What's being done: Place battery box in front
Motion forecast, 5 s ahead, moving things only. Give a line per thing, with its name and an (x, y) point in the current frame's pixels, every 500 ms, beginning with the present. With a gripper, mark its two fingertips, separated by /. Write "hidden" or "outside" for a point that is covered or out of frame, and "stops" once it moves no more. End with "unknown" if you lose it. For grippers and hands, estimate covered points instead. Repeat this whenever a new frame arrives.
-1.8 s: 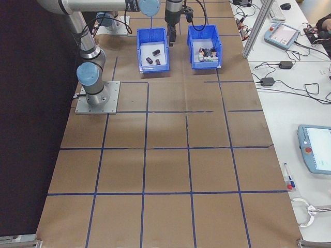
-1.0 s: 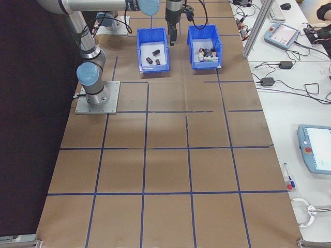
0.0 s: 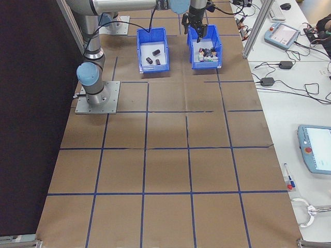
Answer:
blue bin with black batteries: (153, 50) (153, 50) (153, 50) (153, 50) (153, 50) (153, 50) (153, 50) (155, 47) (159, 42) (163, 36) (178, 30)
blue bin with colorful buttons: (205, 47) (205, 47) (205, 47) (205, 47) (205, 47) (205, 47) (205, 47) (208, 47) (215, 47) (221, 47) (219, 62)
right gripper: (199, 42)/(186, 34) (197, 34)/(182, 30) (194, 27)/(179, 26) (195, 29)/(180, 29) (198, 33)/(182, 33) (199, 37)/(185, 37) (196, 40)/(187, 40) (197, 41)/(192, 41) (202, 40)/(198, 40) (206, 39)/(204, 39) (203, 52)/(200, 52)
left gripper: outside outside (155, 30)/(140, 28) (153, 33)/(138, 32) (150, 37)/(136, 36) (147, 40)/(134, 40) (145, 43)/(135, 42) (146, 40)/(139, 40) (149, 33)/(144, 33) (152, 26)/(150, 26) (167, 20)/(164, 20)

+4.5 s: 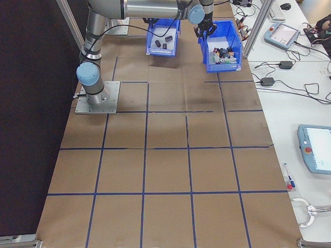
blue bin with black batteries: (163, 37) (178, 30) (193, 30) (205, 40) (207, 45) (207, 46) stops
blue bin with colorful buttons: (221, 47) (219, 61) (212, 75) (196, 85) (185, 84) (175, 77) (164, 70) (158, 62) (158, 53) (156, 53) (155, 54)
right gripper: (206, 39)/(204, 39) (203, 52)/(200, 52) (195, 65)/(193, 65) (180, 74)/(177, 74) (169, 73)/(167, 73) (159, 67)/(157, 67) (149, 60)/(146, 60) (144, 53)/(141, 53) (143, 44)/(141, 44) stops
left gripper: (152, 26)/(149, 26) (166, 21)/(164, 21) (181, 21)/(178, 21) (193, 33)/(190, 33) (195, 39)/(190, 39) (192, 27)/(184, 25) (188, 16)/(179, 11) outside outside outside outside

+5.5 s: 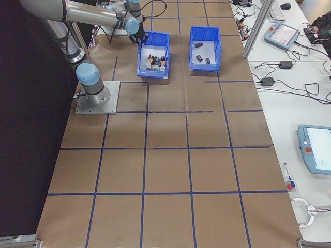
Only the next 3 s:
right gripper: (141, 45)/(138, 45) (150, 43)/(142, 42) (159, 40)/(146, 38) (165, 41)/(152, 37) (167, 45)/(160, 41) (170, 50)/(169, 44) (171, 50)/(171, 44)

